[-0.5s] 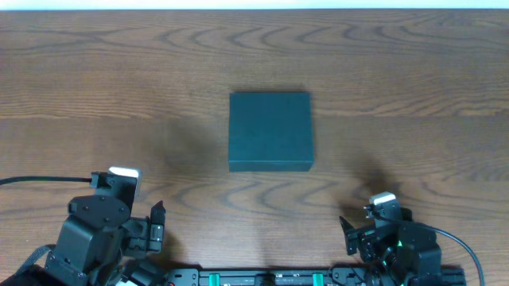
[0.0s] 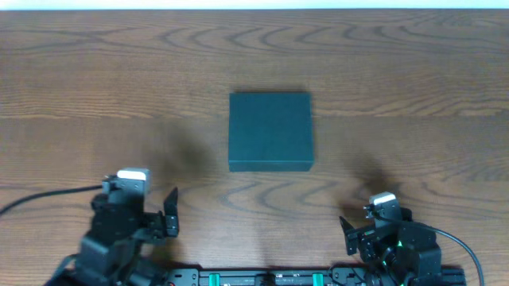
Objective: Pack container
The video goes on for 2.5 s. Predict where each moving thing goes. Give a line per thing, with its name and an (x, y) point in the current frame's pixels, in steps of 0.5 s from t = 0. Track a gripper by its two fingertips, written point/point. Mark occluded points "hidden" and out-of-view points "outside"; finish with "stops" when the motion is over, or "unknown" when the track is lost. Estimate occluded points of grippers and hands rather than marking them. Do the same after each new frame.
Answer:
robot's left gripper: (127, 186)/(174, 190) (142, 206)/(181, 207) (144, 214)/(183, 217) stops

